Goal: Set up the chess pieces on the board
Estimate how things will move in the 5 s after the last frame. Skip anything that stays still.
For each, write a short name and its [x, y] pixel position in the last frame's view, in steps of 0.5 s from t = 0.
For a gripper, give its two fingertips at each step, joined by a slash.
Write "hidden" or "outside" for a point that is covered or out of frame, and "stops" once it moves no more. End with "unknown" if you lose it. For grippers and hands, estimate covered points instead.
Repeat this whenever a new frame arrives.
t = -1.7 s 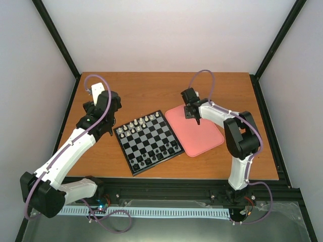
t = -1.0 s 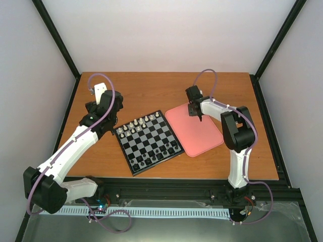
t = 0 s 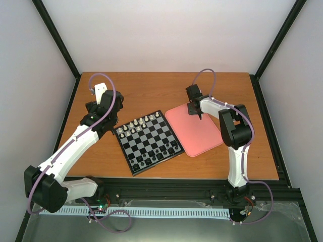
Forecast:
robot's right gripper: [197, 110]/[199, 109] [197, 109]/[198, 109] [196, 108]/[197, 108] [171, 107]/[172, 106] [151, 115]/[152, 115] [147, 121]/[147, 120] [147, 123]/[148, 122] [147, 122]/[147, 122] [147, 122]/[149, 121] [148, 124]/[150, 122] [154, 115]/[161, 110]

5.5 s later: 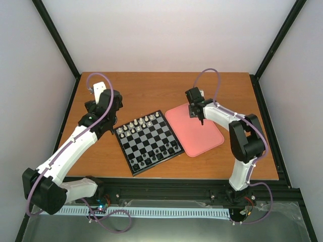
robot's right gripper: [196, 111]/[204, 110] [201, 114]/[206, 113] [200, 113]/[202, 113] [201, 112]/[202, 111] [171, 107]/[172, 107] [157, 113]/[158, 113] [153, 119]/[154, 119] [152, 120]/[154, 119] [153, 121]/[159, 117] [181, 106]/[190, 104] [193, 111]/[201, 110]

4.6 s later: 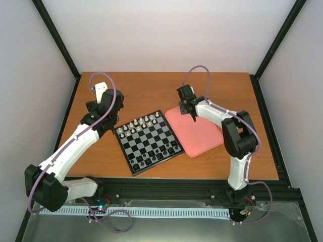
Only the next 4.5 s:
robot's right gripper: [185, 107]/[194, 105] [194, 111]/[201, 110] [198, 111]/[202, 111] [199, 110]/[200, 110] [178, 108]/[179, 108] [162, 114]/[163, 113] [159, 117]/[160, 117] [158, 119]/[160, 118] [158, 120]/[163, 118] [160, 105]/[178, 99]

